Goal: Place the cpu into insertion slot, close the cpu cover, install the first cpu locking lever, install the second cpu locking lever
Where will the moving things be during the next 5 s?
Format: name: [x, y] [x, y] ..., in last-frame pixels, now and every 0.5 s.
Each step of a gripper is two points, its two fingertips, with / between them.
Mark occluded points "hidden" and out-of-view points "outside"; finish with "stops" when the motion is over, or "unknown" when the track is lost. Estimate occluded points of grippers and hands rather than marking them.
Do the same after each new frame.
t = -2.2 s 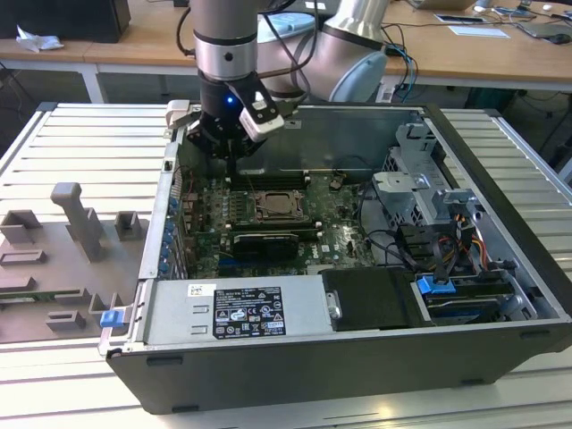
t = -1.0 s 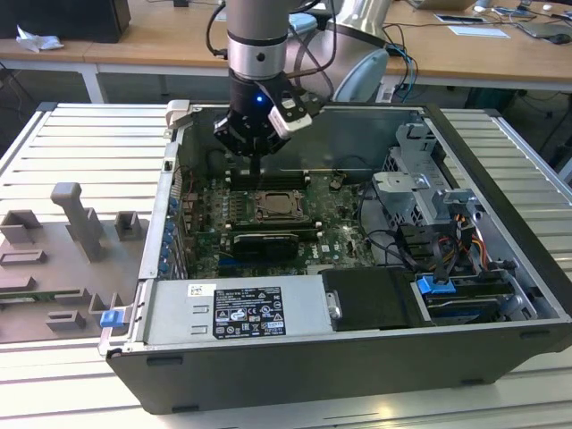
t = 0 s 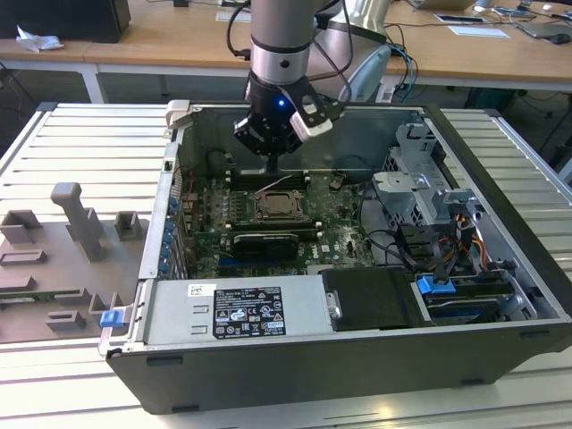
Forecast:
gripper: [271, 170]/[271, 170] [274, 175]/[274, 175] [275, 176]/[275, 176] [279, 180]/[278, 180] [281, 181]/[281, 181] [284, 183]/[283, 183] stops

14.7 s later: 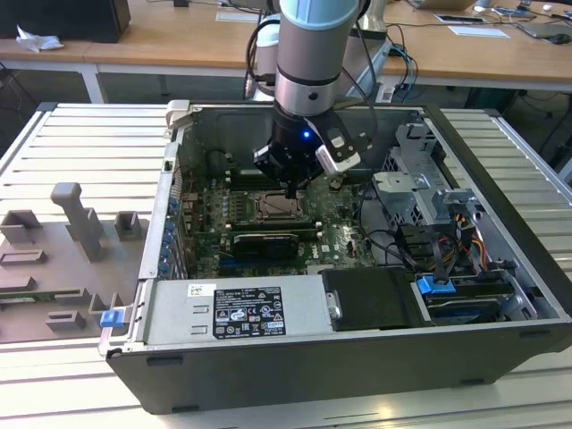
metal CPU locking lever: [279, 207] [279, 207] [279, 207] [279, 207] [279, 208] [276, 214] [276, 215] [275, 216] stops
gripper: [290, 196]/[290, 196] [291, 200]/[290, 200] [291, 203]/[291, 203] [292, 209]/[292, 209] [277, 211]/[276, 211] [265, 218]/[265, 218] [263, 217]/[263, 217] [261, 219]/[261, 219] [260, 221]/[259, 221] stops

